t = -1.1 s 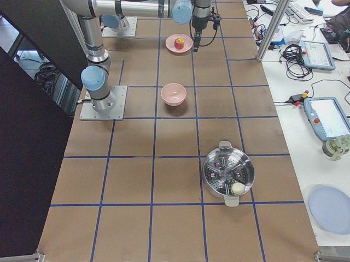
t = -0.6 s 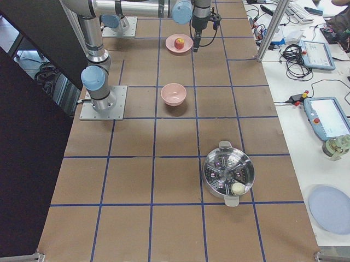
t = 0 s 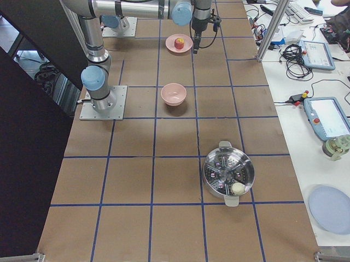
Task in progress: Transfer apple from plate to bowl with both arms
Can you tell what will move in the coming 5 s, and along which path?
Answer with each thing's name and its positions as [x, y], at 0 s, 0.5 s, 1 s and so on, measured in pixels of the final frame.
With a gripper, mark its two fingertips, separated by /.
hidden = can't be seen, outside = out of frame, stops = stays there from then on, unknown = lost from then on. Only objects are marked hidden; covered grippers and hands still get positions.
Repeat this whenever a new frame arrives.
pink bowl: [173, 94] [173, 94] [173, 94] [174, 94] [174, 93] [180, 86] [182, 80] [181, 75] [180, 70] [179, 67] [179, 67]
right gripper: [195, 54]/[196, 52] [190, 80]/[192, 77] [187, 98]/[189, 95] [184, 101]/[186, 98] [181, 102]/[182, 101] [182, 96]/[183, 94] [183, 89]/[184, 88] [183, 84]/[185, 82] [184, 79]/[185, 77] [188, 72]/[189, 70] [196, 61]/[197, 59]

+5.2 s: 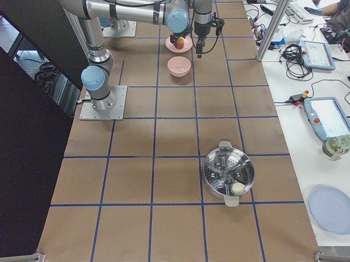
red-yellow apple: [179, 43] [179, 41] [179, 39] [180, 42] [181, 51] [182, 58] [182, 62] [182, 66] stops
right gripper: [199, 58]/[200, 56] [199, 59]/[199, 57] [198, 60]/[199, 57] [198, 61]/[199, 58] [198, 63]/[199, 61] [198, 64]/[198, 62] [198, 64]/[198, 62] [197, 64]/[198, 62] [197, 58]/[197, 56] [196, 52]/[196, 50] [195, 52]/[195, 50]
left gripper: [174, 43]/[185, 41] [174, 41]/[185, 40] [175, 40]/[184, 38] [176, 42]/[185, 41] [178, 50]/[186, 51] [179, 53]/[187, 56] [179, 45]/[188, 48] [178, 36]/[189, 40] outside outside outside

